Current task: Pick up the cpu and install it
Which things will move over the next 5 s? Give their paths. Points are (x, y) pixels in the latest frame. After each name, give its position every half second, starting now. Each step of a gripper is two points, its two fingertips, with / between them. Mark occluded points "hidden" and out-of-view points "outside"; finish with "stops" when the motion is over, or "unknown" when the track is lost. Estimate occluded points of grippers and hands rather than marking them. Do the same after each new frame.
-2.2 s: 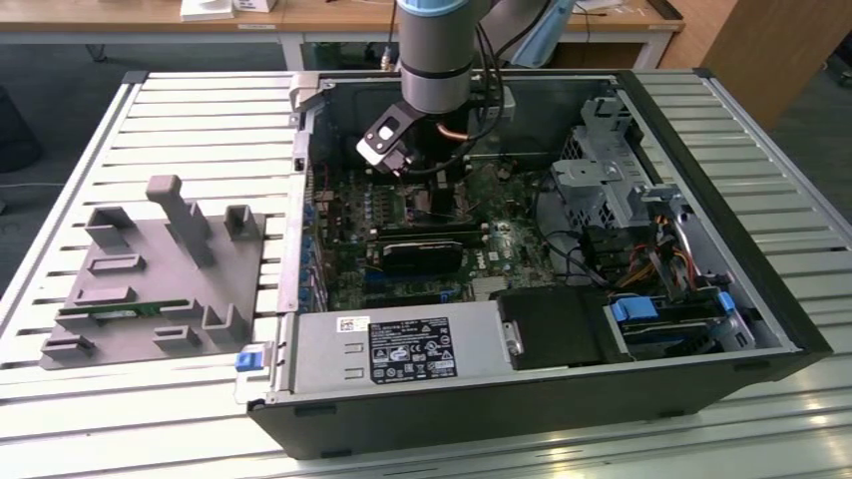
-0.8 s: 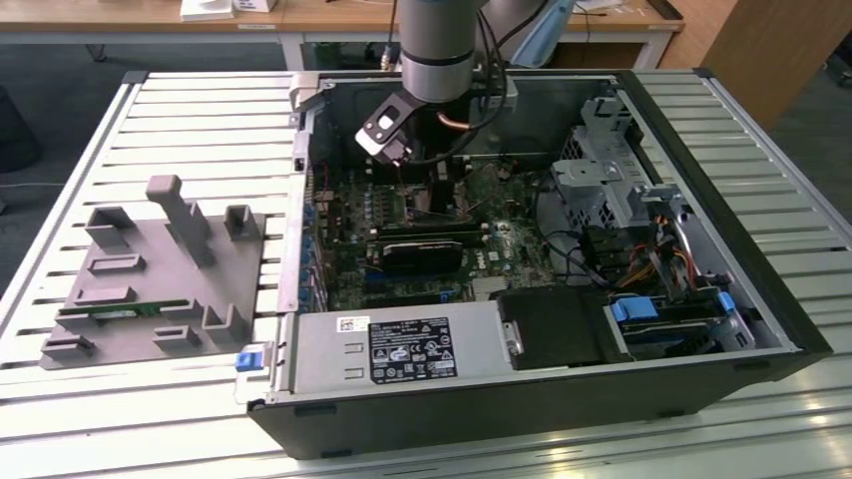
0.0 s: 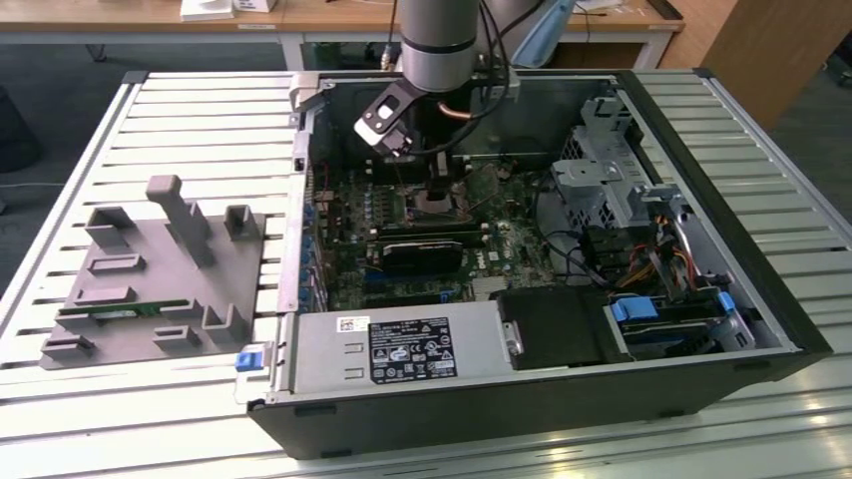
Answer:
gripper: (437, 217)/(434, 204) (436, 210)/(435, 205) (435, 205)/(435, 205) (435, 203)/(435, 203) (435, 202)/(435, 202) (435, 200)/(435, 200) (436, 194)/(436, 193) (436, 184)/(436, 184) (437, 176)/(437, 176) (438, 180)/(438, 179) (453, 180)/(452, 179)

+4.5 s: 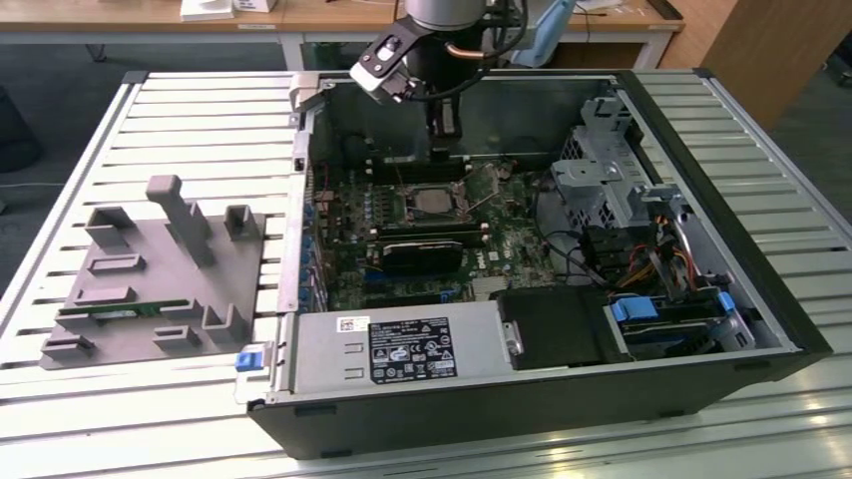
gripper: (438, 180)/(438, 179) (453, 180)/(452, 179) (460, 182)/(460, 182) (467, 185)/(467, 184) (474, 186)/(473, 185) (479, 185)/(479, 184) (485, 184)/(485, 184) (488, 184)/(488, 184) (491, 184)/(491, 184) stops

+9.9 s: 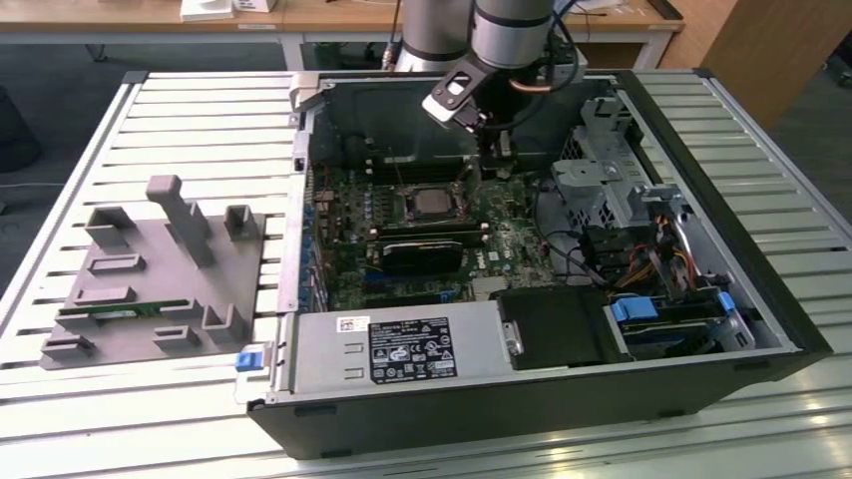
metal CPU socket lever: (471, 198) (467, 197) (464, 197) (462, 197) (459, 197) (455, 198) (452, 198) (449, 200) (446, 201) stops
gripper: (486, 193)/(486, 192) (479, 193)/(479, 193) (472, 195)/(472, 195) (468, 198)/(468, 197) (462, 201)/(461, 201) (453, 203)/(453, 203) (447, 205)/(446, 204) (441, 206)/(441, 206) (435, 209)/(435, 208) (428, 210)/(428, 210) (422, 211)/(422, 211)

